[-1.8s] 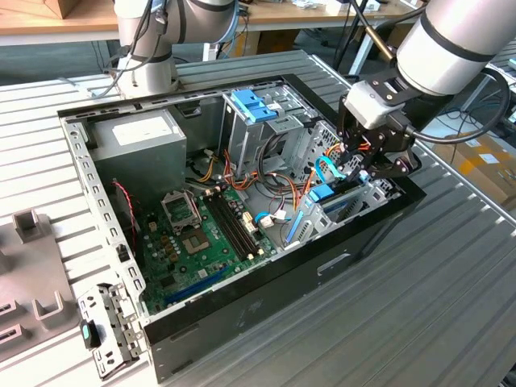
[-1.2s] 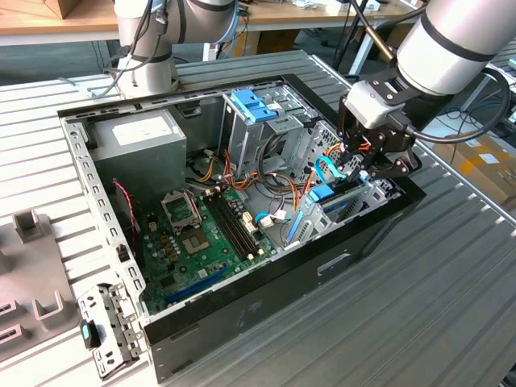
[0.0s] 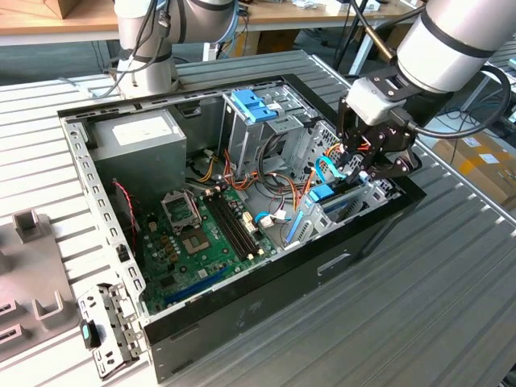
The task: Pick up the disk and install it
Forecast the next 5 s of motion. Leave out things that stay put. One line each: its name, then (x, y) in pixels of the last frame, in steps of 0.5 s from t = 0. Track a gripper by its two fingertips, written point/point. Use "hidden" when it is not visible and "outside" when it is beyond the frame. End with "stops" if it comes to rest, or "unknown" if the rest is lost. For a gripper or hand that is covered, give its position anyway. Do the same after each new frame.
gripper: (344, 165)/(355, 178) (344, 163)/(355, 176) (345, 162)/(356, 175) (346, 161)/(357, 174) (347, 159)/(358, 172) (348, 158)/(360, 170) stops

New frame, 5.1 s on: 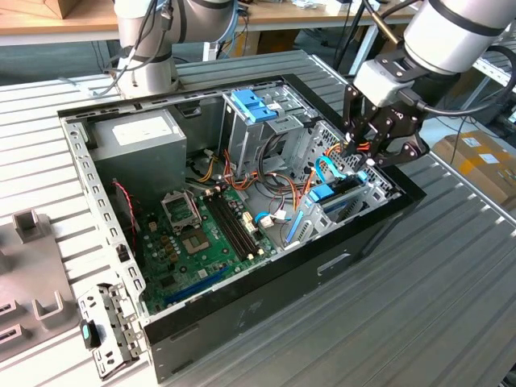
gripper: (350, 154)/(361, 167) (350, 153)/(361, 166) (351, 152)/(362, 165) (352, 151)/(363, 163) (352, 151)/(363, 163) (352, 151)/(363, 163) (355, 148)/(366, 160) (356, 144)/(367, 155) (364, 137)/(374, 149) (368, 136)/(379, 147) (367, 136)/(379, 147)

